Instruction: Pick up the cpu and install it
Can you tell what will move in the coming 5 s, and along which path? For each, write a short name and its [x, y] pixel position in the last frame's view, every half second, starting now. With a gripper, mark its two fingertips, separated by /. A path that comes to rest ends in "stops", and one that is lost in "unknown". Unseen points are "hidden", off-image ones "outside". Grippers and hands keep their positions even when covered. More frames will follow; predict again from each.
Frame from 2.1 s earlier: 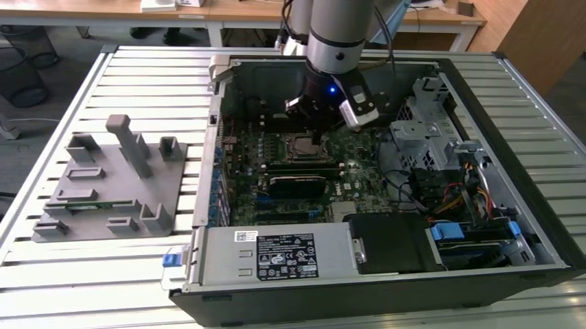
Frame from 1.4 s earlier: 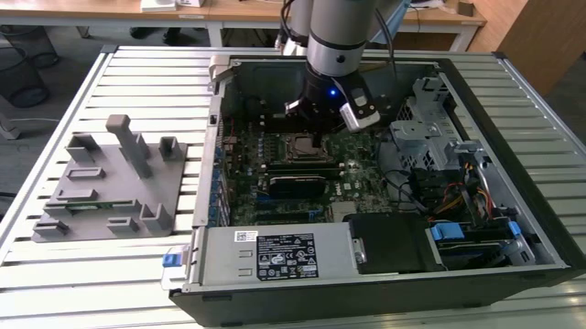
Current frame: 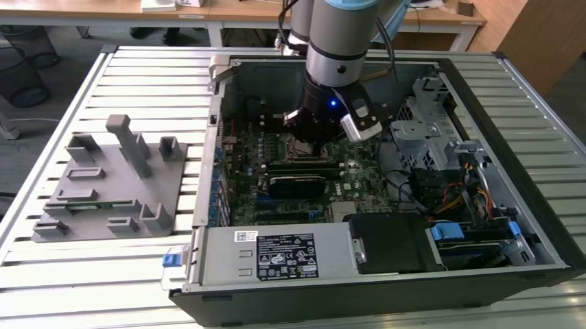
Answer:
metal CPU socket lever: [313, 151] [310, 153] [308, 154] [307, 155] [307, 156] [306, 156] stops
gripper: [315, 157]/[315, 157] [309, 159]/[309, 159] [306, 159]/[306, 159] [305, 160]/[305, 160] [305, 162]/[305, 162] [303, 162]/[303, 162] [298, 162]/[298, 162] [296, 163]/[295, 163] stops

